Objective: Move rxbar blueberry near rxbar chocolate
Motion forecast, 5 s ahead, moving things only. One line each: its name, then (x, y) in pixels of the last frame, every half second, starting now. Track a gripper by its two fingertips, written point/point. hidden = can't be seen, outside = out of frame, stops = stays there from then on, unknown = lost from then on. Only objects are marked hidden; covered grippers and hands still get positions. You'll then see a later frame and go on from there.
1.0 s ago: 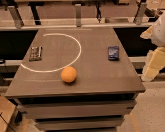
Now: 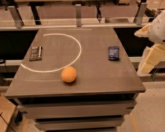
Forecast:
robot gripper: (140, 74)/(135, 34) (135, 69)/(132, 32) (133, 65)/(133, 31) (127, 63)/(130, 32) (122, 61)/(126, 34) (118, 61)/(124, 37) (115, 61)/(121, 39) (112, 62)/(119, 42) (110, 63)/(117, 44) (109, 61)/(114, 45) (108, 59)/(112, 46)

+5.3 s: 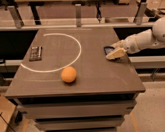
blue rxbar blueberry bar: (112, 53) (110, 46) (109, 44) (98, 45) (85, 48) (72, 50) (61, 51) (52, 52) (47, 53) stops
robot gripper: (108, 57)/(111, 46) (106, 51)/(109, 39) (105, 48)/(108, 36) (94, 50)/(97, 38) (82, 52)/(84, 40) (69, 55)/(71, 43) (57, 55)/(60, 43) (48, 56)/(51, 44) (43, 58)/(46, 45) (43, 58)/(47, 44) (43, 59)/(49, 41)

